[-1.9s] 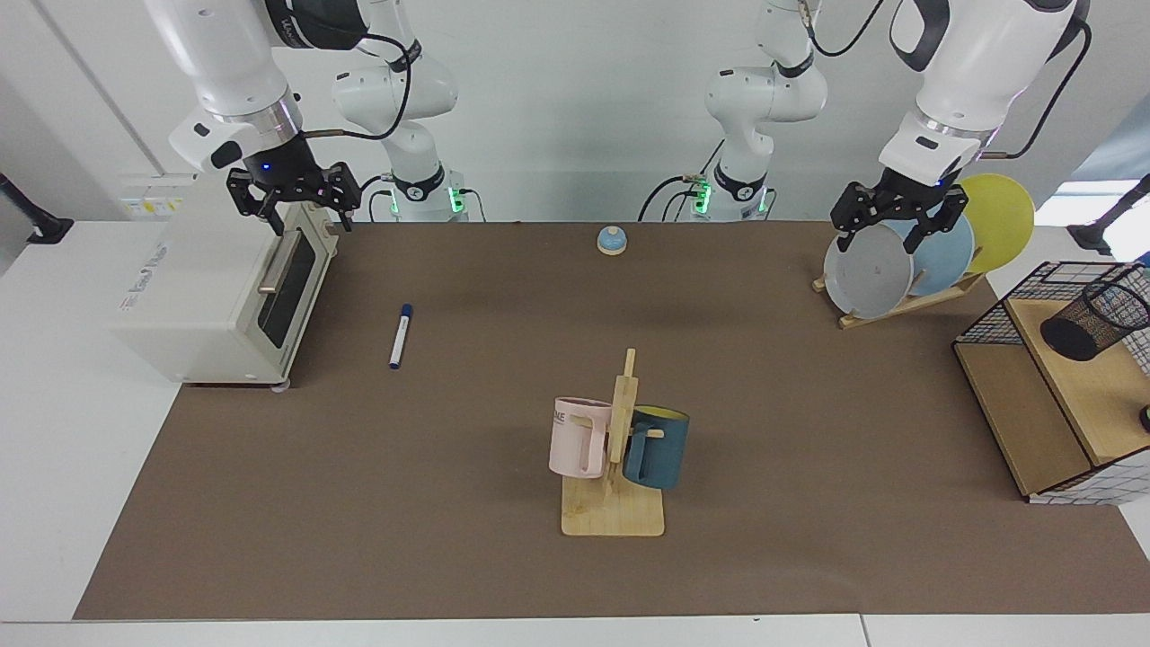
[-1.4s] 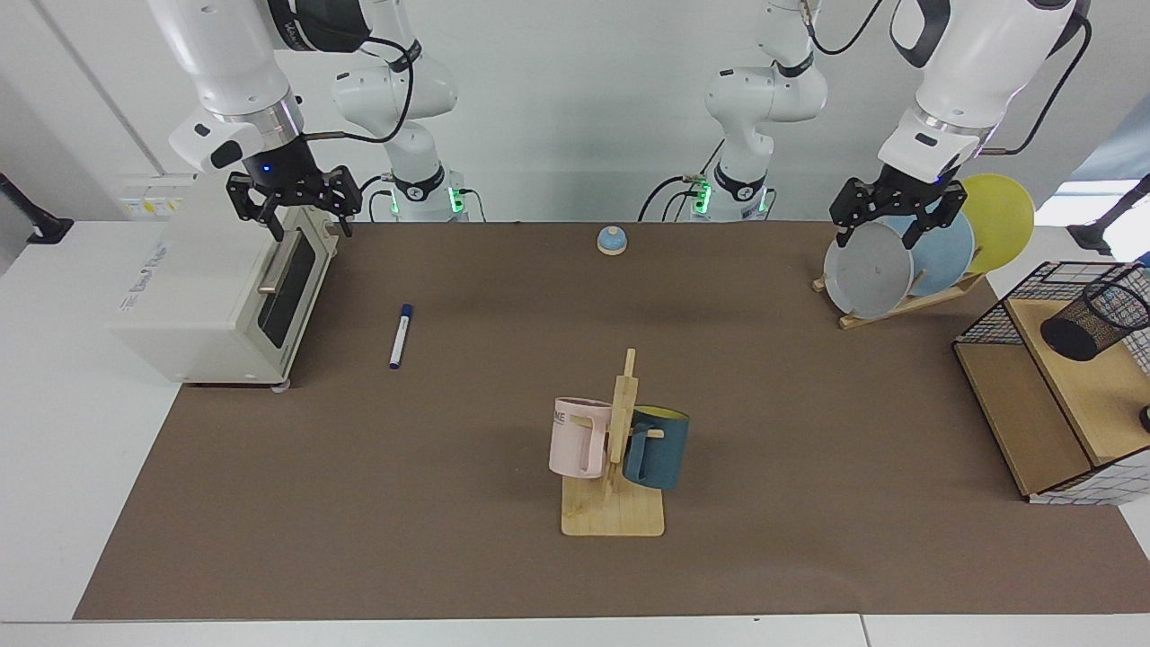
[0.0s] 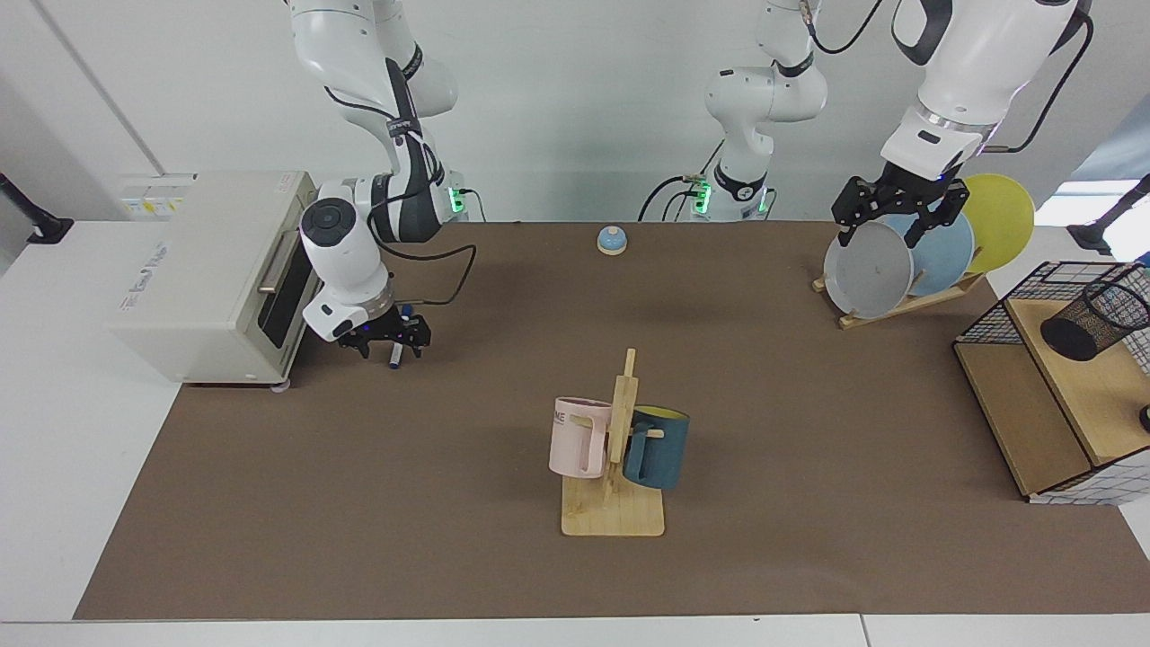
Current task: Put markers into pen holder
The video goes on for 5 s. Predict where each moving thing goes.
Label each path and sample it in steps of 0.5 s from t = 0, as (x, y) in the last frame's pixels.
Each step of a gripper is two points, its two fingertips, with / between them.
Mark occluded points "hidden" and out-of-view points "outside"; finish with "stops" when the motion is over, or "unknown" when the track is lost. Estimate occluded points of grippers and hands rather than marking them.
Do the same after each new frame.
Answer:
white marker with blue cap: (401, 336) (401, 336) (401, 336) (402, 338) (426, 322) (484, 298) (549, 278) (604, 260) (616, 256) stops
robot's left gripper: (842, 242)/(902, 243) (843, 244)/(903, 245) (833, 245)/(894, 247) (795, 238)/(856, 244) (760, 242)/(817, 260) (737, 241)/(783, 276) (683, 229)/(720, 270) (633, 232)/(662, 274) (620, 237)/(638, 271) (625, 249)/(634, 267) (629, 257)/(631, 261)
robot's right gripper: (366, 356)/(414, 354) (374, 352)/(419, 353) (381, 357)/(405, 359) (390, 360)/(398, 360) (404, 346)/(412, 348) (461, 316)/(468, 320) (520, 292)/(525, 298) (572, 275)/(575, 282) (590, 270)/(593, 277) stops

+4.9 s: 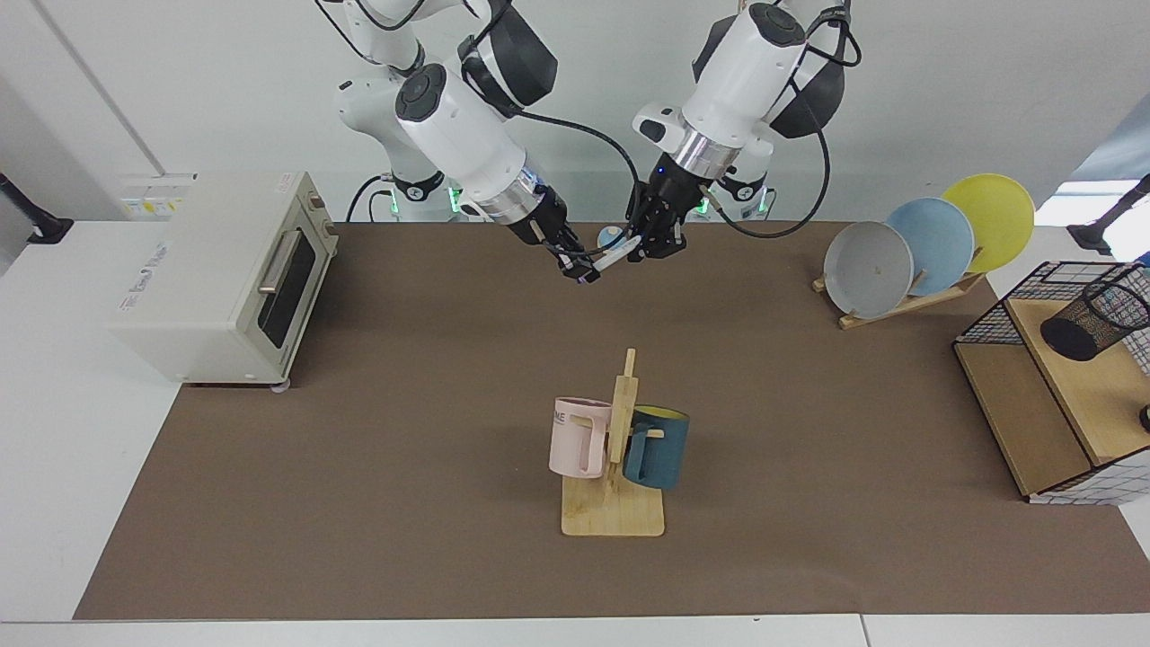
white marker with blue cap: (618, 252) (622, 245) (653, 258) (773, 286) (919, 291) (1047, 276) (1098, 255) hidden (1145, 286) (1133, 292) (1115, 304)
robot's left gripper: (629, 256)/(632, 263) (626, 251)/(628, 255) (655, 258)/(657, 262) (784, 283)/(788, 287) (930, 284)/(934, 287) (1069, 263)/(1074, 267) (1125, 238)/(1130, 242) outside outside outside (1133, 272)/outside
robot's right gripper: (589, 267)/(592, 274) (578, 259)/(590, 285) (526, 267)/(555, 299) (378, 297)/(422, 314) (297, 306)/(359, 303) (260, 284)/(326, 276) (277, 275)/(339, 266) stops

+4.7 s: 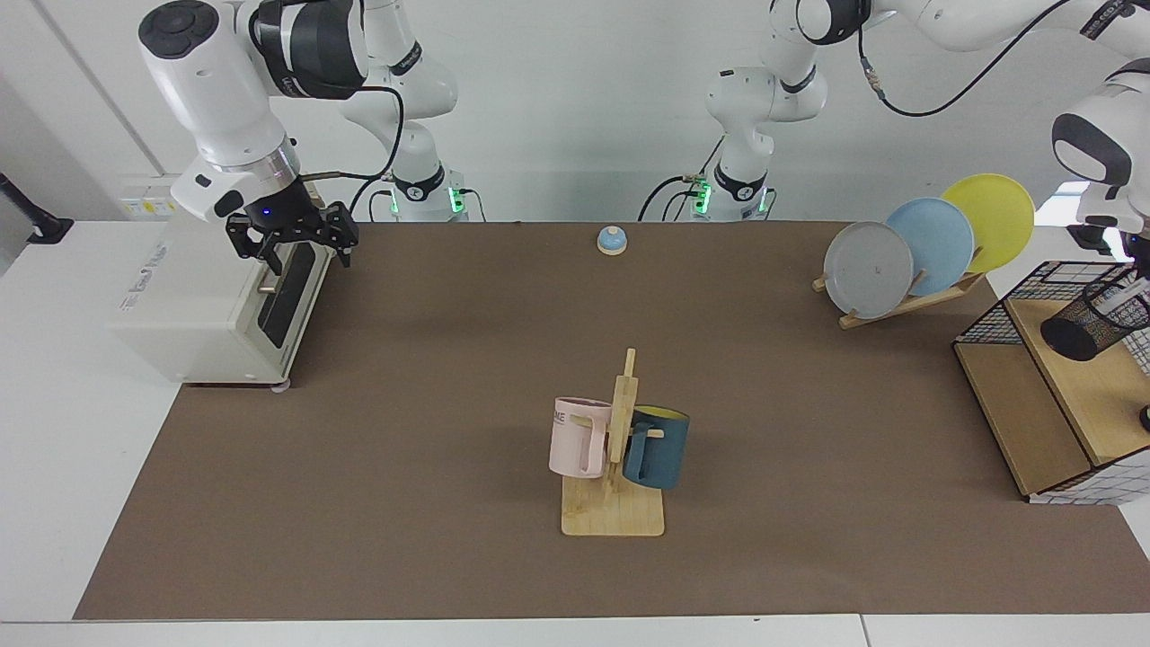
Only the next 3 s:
white marker with blue cap: (1125, 295) (1108, 311) (1101, 321) stops
robot's left gripper: (1137, 279)/(1148, 290) (1125, 274)/outside (1049, 304)/(1095, 349) (888, 301)/(943, 334) (803, 304)/(863, 312) (855, 283)/(912, 281) (857, 262)/(916, 263)

